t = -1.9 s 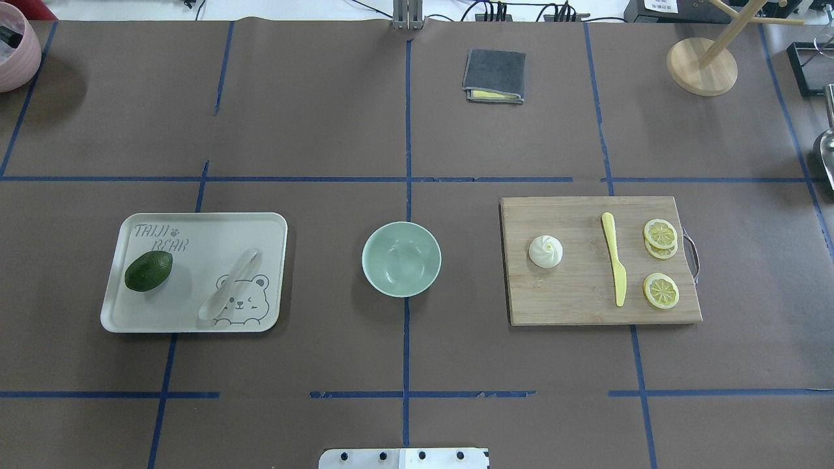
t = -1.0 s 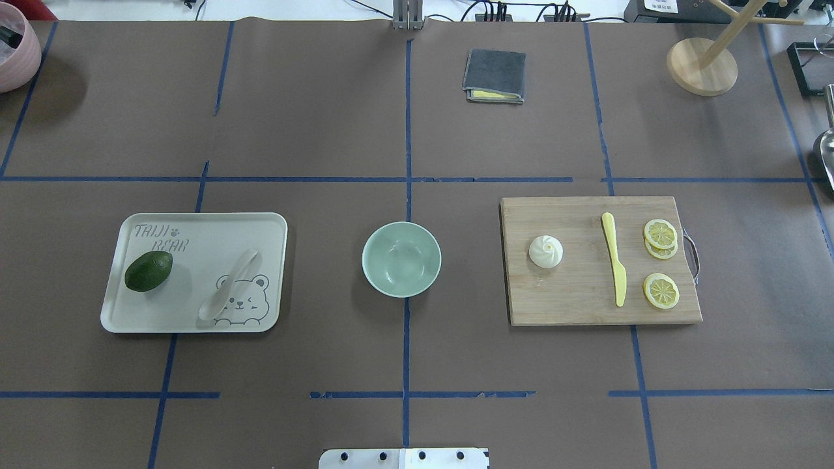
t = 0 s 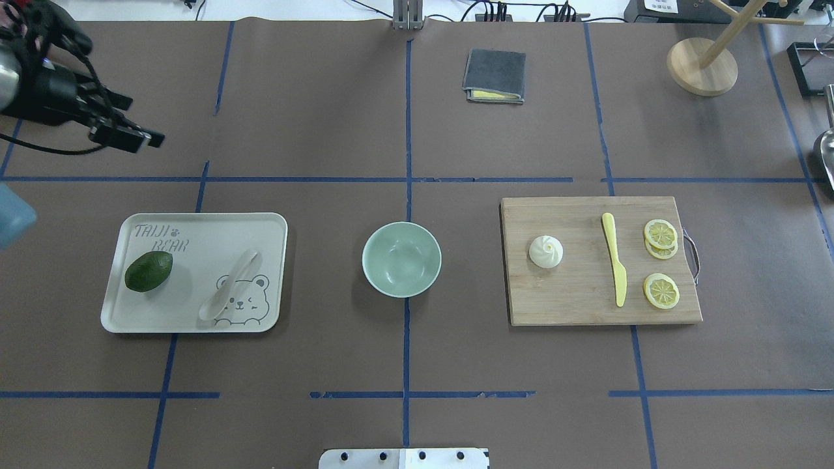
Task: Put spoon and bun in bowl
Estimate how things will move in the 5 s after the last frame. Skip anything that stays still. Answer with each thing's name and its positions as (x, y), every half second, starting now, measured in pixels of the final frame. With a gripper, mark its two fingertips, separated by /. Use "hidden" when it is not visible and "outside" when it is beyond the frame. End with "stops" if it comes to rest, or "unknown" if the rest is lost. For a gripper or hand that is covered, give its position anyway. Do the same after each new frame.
white soup spoon: (228, 287) (228, 287) (228, 287) (228, 286) (227, 282) (263, 265) (330, 248) (375, 247) (397, 251) stops
robot's left gripper: (131, 106)/(160, 140) (192, 195)/(226, 223) (214, 242)/(246, 266) (225, 253)/(248, 268) (236, 257)/(239, 259) (257, 248)/(260, 249) (332, 212)/(336, 212) (374, 213)/(378, 212) (370, 227)/(395, 222) (308, 193)/(359, 203) (111, 86)/(153, 120)
robot's right gripper: outside outside outside outside outside outside outside outside outside (826, 113)/outside (767, 119)/(807, 104)

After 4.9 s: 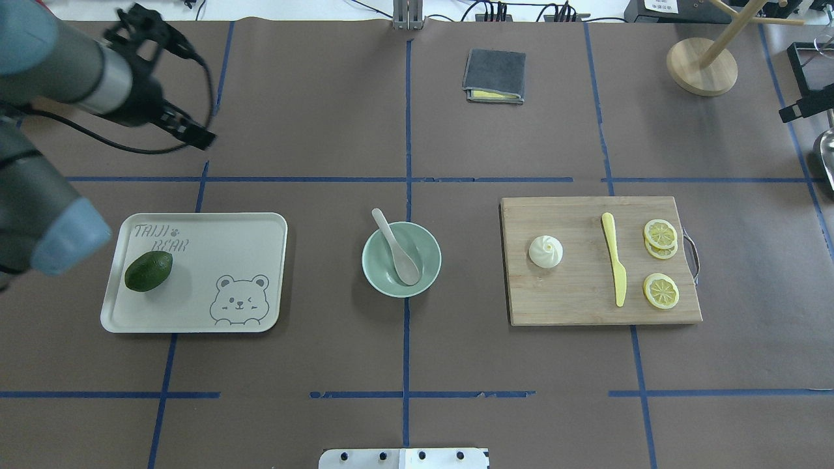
white steamed bun: (545, 251) (545, 251) (545, 251) (545, 251) (545, 251) (546, 251) (513, 245) hidden hidden hidden (416, 270)
robot's left gripper: (161, 106)/(205, 137) outside outside outside outside outside stops
robot's right gripper: (781, 116)/(821, 101) (698, 135)/(739, 121) (613, 175)/(657, 164) (535, 230)/(581, 217) (525, 252)/(564, 241) (539, 258)/(558, 252) (524, 251)/(531, 249) (437, 245)/(443, 244) (397, 266)/(407, 265) (375, 265)/(423, 258) (419, 207)/(471, 195)

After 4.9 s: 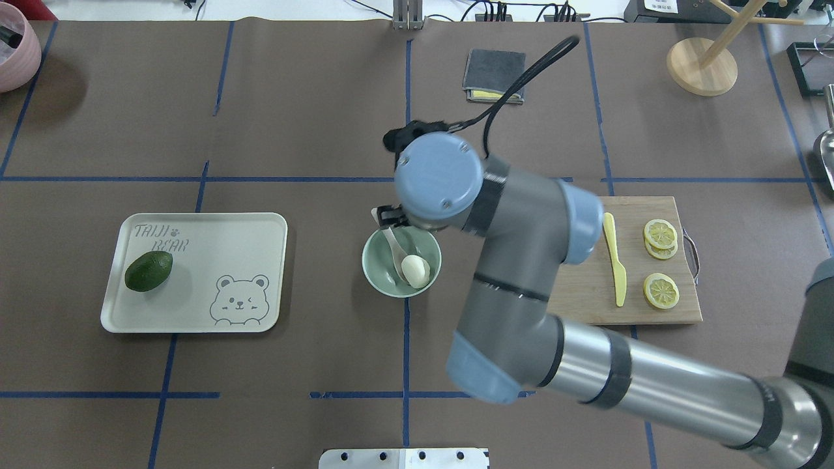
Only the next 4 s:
robot's right gripper: (400, 224)/(452, 214) (547, 131)/(596, 111) (742, 95)/(787, 68) outside outside outside outside stops

